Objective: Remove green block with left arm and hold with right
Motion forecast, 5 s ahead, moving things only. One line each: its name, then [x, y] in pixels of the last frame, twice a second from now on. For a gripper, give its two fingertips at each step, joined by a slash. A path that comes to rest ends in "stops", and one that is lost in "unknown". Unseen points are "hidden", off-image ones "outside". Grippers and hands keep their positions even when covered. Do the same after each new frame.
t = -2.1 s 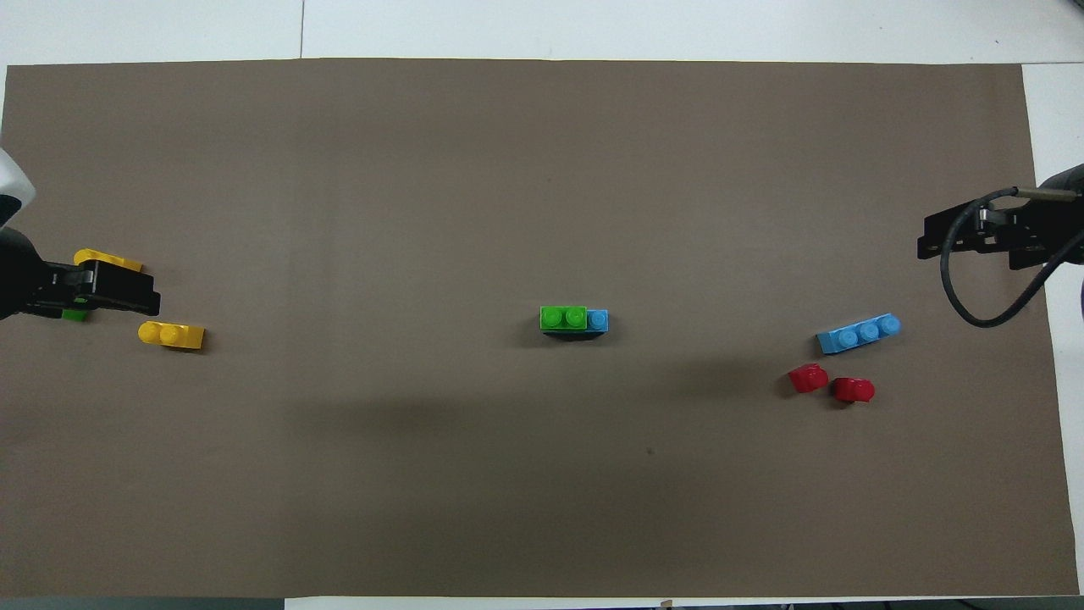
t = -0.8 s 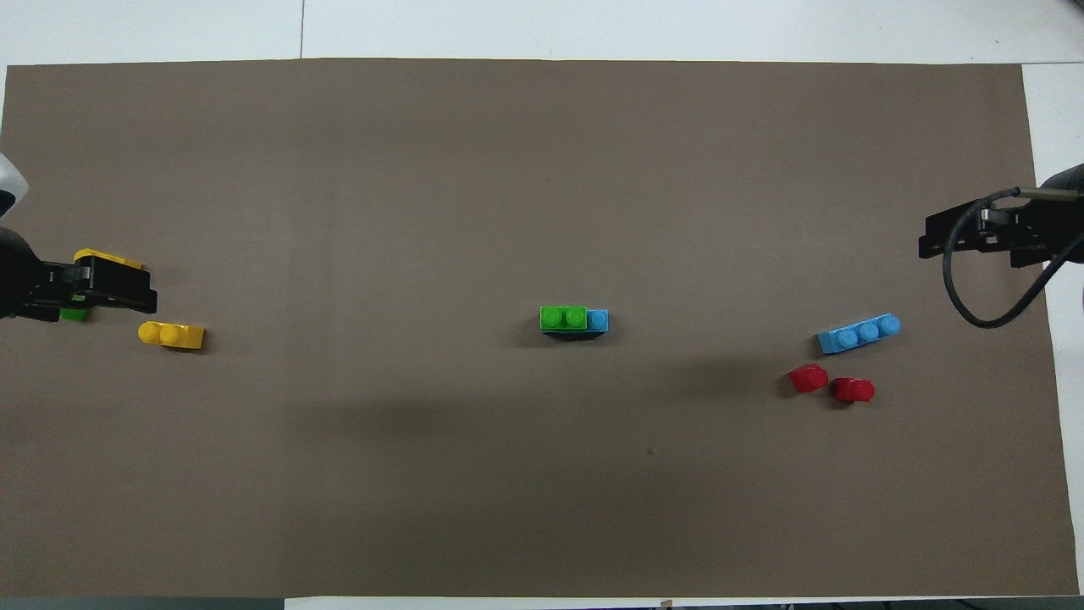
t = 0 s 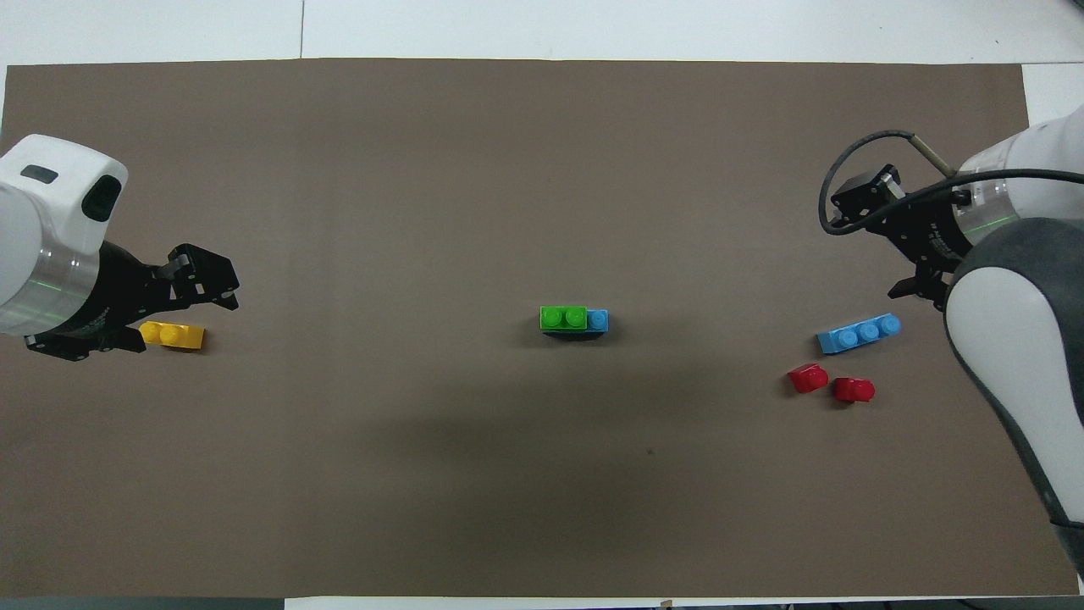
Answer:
robot's left gripper: [223, 298]/[137, 336] [242, 300]/[163, 349] [302, 288]/[250, 358] [364, 280]/[343, 360] [433, 277]/[424, 352] [470, 279]/[472, 352] [518, 280]/[526, 350] [546, 293]/[559, 358] [549, 292]/[561, 354] stops
robot's right gripper: [895, 286]/[835, 228] [794, 308]/[752, 245] [723, 314]/[701, 245] [702, 328]/[687, 260] [676, 352]/[661, 287] [653, 353]/[642, 290] [637, 345]/[633, 281] [618, 345]/[615, 282] [619, 344]/[617, 282] [613, 348]/[611, 288] [605, 350]/[604, 290]

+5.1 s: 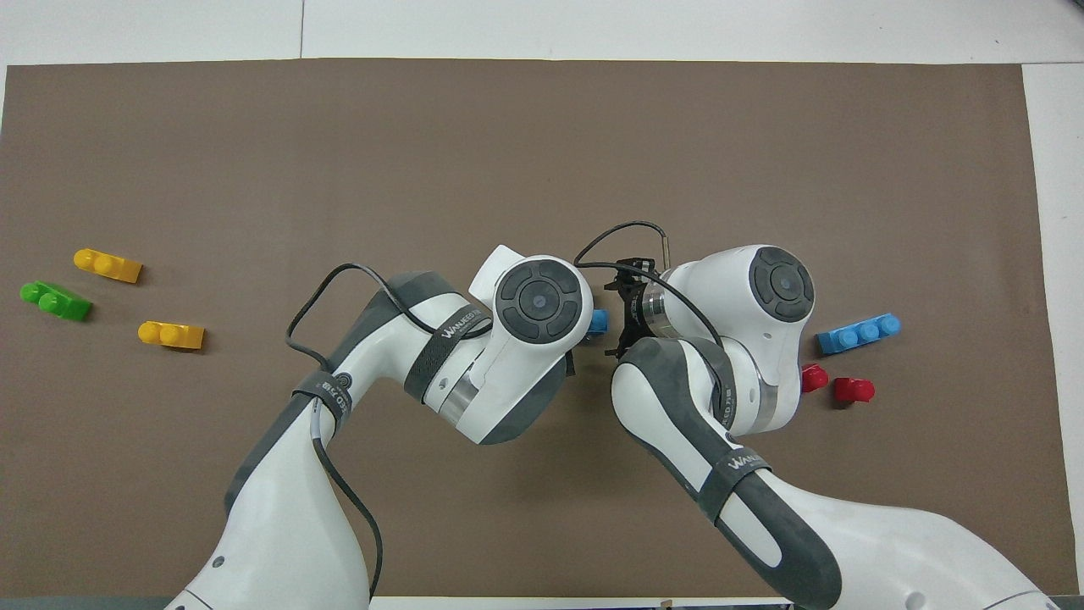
green block: hidden hidden hidden hidden hidden hidden hidden [456, 290] [398, 274] [326, 267] [275, 275]
long blue block: [574, 322] [574, 322] [574, 323] [573, 325] [572, 327] [572, 327] [572, 327] [572, 327] [576, 325] [625, 300] [707, 277]
robot's left gripper: [547, 286]/[558, 346] [546, 286]/[557, 346] [544, 284]/[554, 345] [543, 284]/[554, 345] [542, 286]/[551, 347] [549, 310]/[550, 332] [545, 306]/[546, 329] [470, 282]/[470, 308] [368, 253]/[364, 277] [303, 240]/[295, 263] [262, 261]/[250, 281]
robot's right gripper: [601, 350]/[600, 290] [598, 351]/[598, 292] [598, 347]/[597, 304] [597, 339]/[596, 316] [597, 338]/[596, 317] [598, 337]/[598, 315] [596, 335]/[595, 314] [597, 337]/[596, 315] [598, 336]/[597, 314] [635, 307]/[633, 285] [749, 283]/[743, 261]

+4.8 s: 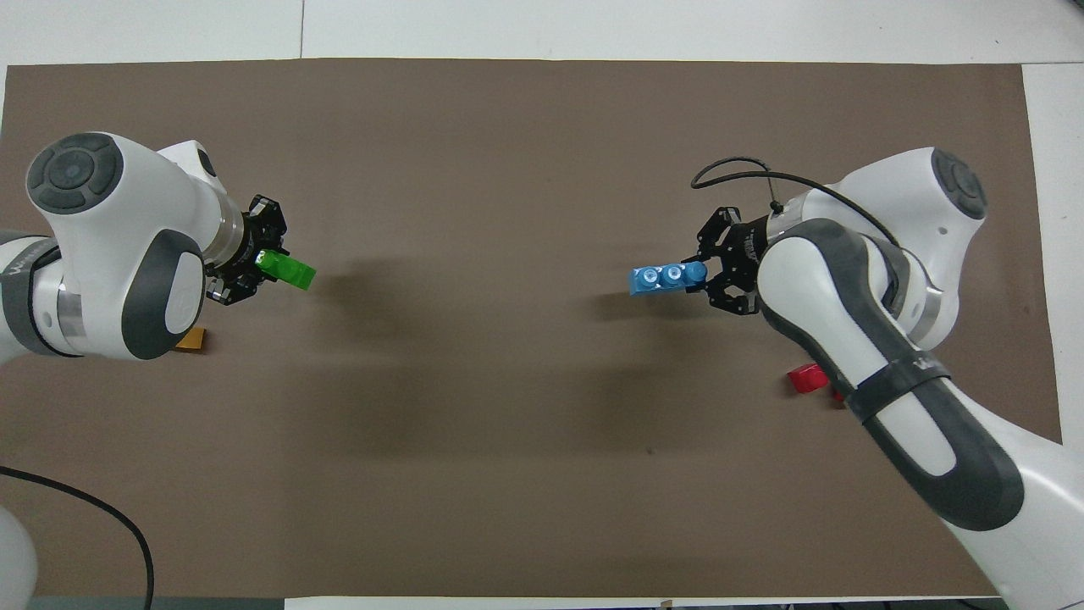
green block: [285, 268] [258, 287] [251, 291] stops
long blue block: [667, 278] [778, 276] [823, 286] [810, 289] [795, 287] stops
robot's left gripper: [274, 253]/[263, 274] [252, 266]/[239, 285] [248, 271]/[235, 289] [240, 268]/[230, 287] [242, 262]/[225, 295] [238, 245]/[204, 295] [216, 234]/[162, 277] [186, 256]/[115, 287] [161, 309]/[75, 326] [150, 327]/[57, 339] [155, 331]/[61, 335]
robot's right gripper: [705, 286]/[700, 263] [804, 282]/[797, 260] [842, 291]/[835, 270] [828, 293]/[821, 273] [813, 292]/[807, 271] [826, 301]/[812, 249] [839, 285]/[823, 230] [903, 273]/[861, 218] [1012, 261]/[938, 231] [1041, 267]/[956, 260] [1023, 259]/[936, 257]

